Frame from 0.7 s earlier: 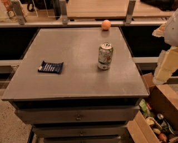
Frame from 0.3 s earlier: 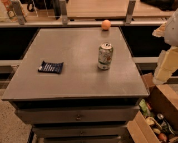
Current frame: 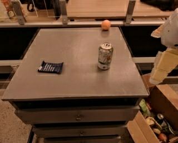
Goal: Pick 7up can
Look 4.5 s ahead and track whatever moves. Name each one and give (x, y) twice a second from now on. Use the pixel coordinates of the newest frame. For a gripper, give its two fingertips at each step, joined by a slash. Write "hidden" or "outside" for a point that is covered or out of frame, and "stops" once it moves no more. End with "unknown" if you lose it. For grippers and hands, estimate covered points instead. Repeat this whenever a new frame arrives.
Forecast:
7up can: (105, 56) (105, 56) (105, 56) (105, 56) (105, 56) (105, 56) (105, 56) (105, 56) (103, 55) (103, 52)
robot gripper: (152, 82)/(152, 35) (145, 82)/(151, 40) (136, 79)/(148, 43) (128, 74)/(142, 43) (121, 71)/(135, 43) (114, 68)/(127, 42) (107, 67)/(119, 41) (101, 61)/(110, 42) (97, 57)/(105, 42) (97, 54)/(104, 38)

